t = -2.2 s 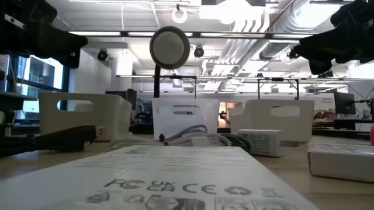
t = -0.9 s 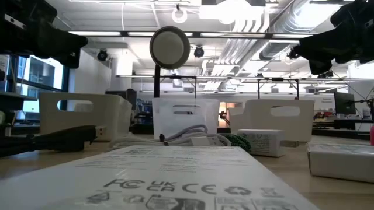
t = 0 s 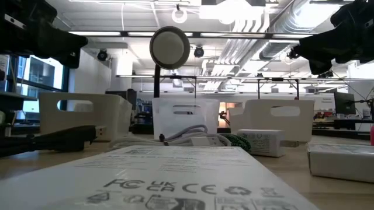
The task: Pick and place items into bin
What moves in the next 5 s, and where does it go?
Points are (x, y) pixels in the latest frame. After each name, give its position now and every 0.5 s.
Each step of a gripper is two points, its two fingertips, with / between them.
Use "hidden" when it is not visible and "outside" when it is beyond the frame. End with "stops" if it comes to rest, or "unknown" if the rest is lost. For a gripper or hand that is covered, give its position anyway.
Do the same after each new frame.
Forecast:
robot's left gripper: (85, 31)/(85, 31) (85, 28)/(85, 28) (88, 14)/(88, 14) outside outside outside outside outside (18, 28)/(18, 28) outside (22, 94)/outside
robot's right gripper: (299, 44)/(293, 50) (299, 43)/(293, 50) (300, 14)/(294, 27) (298, 9)/(293, 22) (285, 27)/(283, 39) (289, 7)/(283, 22) outside outside outside outside outside

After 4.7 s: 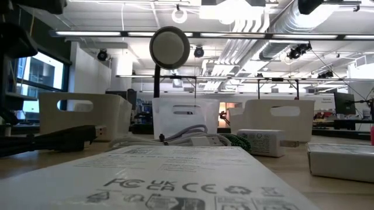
black USB cable bundle: (44, 141) (44, 141) (44, 141) (47, 138) (49, 135) (76, 93) (80, 50) (91, 45) (98, 80) (99, 94) (100, 97)
robot's left gripper: outside (40, 103)/(20, 102) (57, 123)/(44, 131) (61, 131)/(52, 136) (57, 132)/(56, 132) (95, 79)/(95, 79) (94, 40)/(94, 40) (98, 36)/(99, 36) (102, 78)/(103, 78) (106, 90)/(106, 90) (106, 93)/(107, 93)

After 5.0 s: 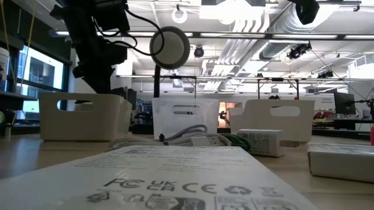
gray cable bundle: (170, 136) (170, 136) (170, 136) (170, 136) (170, 136) (170, 136) (170, 136) (170, 136) (170, 136) (173, 132) (183, 122)
robot's left gripper: (106, 93)/(107, 93) (103, 94)/(105, 94) (135, 58)/(131, 53) (160, 13)/(151, 4) (171, 55)/(162, 46) (176, 84)/(167, 78) (183, 104)/(176, 101) (184, 119)/(177, 120) (180, 126)/(173, 127) (170, 134)/(168, 135) (190, 113)/(189, 113)
robot's right gripper: outside outside outside/(272, 5) outside/(273, 11) (278, 6)/(276, 18) (283, 3)/(279, 16) (282, 5)/(279, 18) (281, 6)/(278, 19) stops

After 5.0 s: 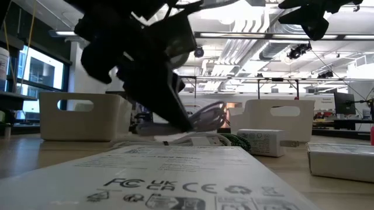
gray cable bundle: (183, 122) (221, 69) (200, 51) (147, 42) (114, 43) (106, 63) (104, 87) (102, 95) hidden hidden hidden
robot's left gripper: (190, 113)/(189, 113) (228, 59)/(228, 57) (202, 45)/(202, 44) (150, 37)/(149, 37) (117, 33)/(116, 33) (102, 66)/(102, 66) (105, 86)/(106, 86) (104, 90)/(105, 90) (103, 90)/(106, 91) (140, 41)/(135, 39) (168, 22)/(159, 21)
robot's right gripper: (279, 8)/(277, 21) (279, 8)/(278, 21) (280, 10)/(278, 22) (281, 13)/(279, 24) (280, 12)/(279, 24) (278, 15)/(278, 26) (277, 15)/(277, 27) (276, 16)/(277, 27) (276, 16)/(277, 27) (274, 23)/(275, 34) (266, 24)/(268, 35)

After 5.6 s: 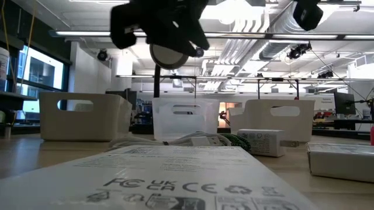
green braided cable bundle: (217, 142) (217, 142) (217, 142) (217, 142) (217, 142) (215, 142) (218, 142) (218, 142) (218, 142) (223, 141) (208, 140)
white USB cable bundle: (169, 143) (169, 143) (169, 143) (169, 143) (167, 143) (158, 143) stops
white wall charger: (263, 143) (263, 143) (263, 143) (263, 143) (264, 143) (266, 143) (266, 143) (266, 143) (266, 143) (272, 143) (275, 143)
robot's left gripper: (207, 37)/(196, 43) (202, 52)/(189, 59) (204, 89)/(189, 97) (210, 108)/(195, 117) (224, 118)/(209, 126) (225, 127)/(208, 133) (230, 122)/(213, 129) (231, 122)/(215, 129) (228, 131)/(216, 135) (219, 133)/(217, 134) (198, 133)/(198, 133)
robot's right gripper: outside outside outside outside outside/(310, 0) outside/(310, 0) outside/(310, 0) outside/(310, 1) outside/(308, 2) stops

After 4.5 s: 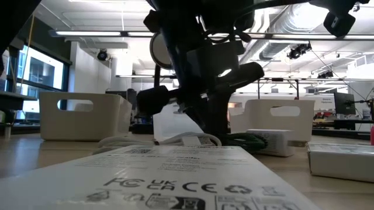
green braided cable bundle: (223, 141) (208, 140) (193, 140) (194, 113) (199, 80) (174, 50) (137, 40) (109, 53) (85, 80) (89, 87) (90, 86)
robot's left gripper: (219, 133)/(217, 134) (198, 133)/(198, 133) (173, 134)/(171, 134) (175, 133)/(173, 132) (189, 83)/(188, 83) (168, 43)/(168, 43) (126, 31)/(126, 31) (110, 47)/(110, 47) (89, 73)/(90, 73) (92, 81)/(92, 80) (92, 80)/(97, 79)
robot's right gripper: outside/(308, 2) outside/(309, 5) outside/(309, 5) outside/(309, 6) outside/(309, 6) outside/(309, 6) outside/(310, 8) outside/(312, 12) outside/(315, 13) (320, 1)/(314, 17) (316, 3)/(311, 18)

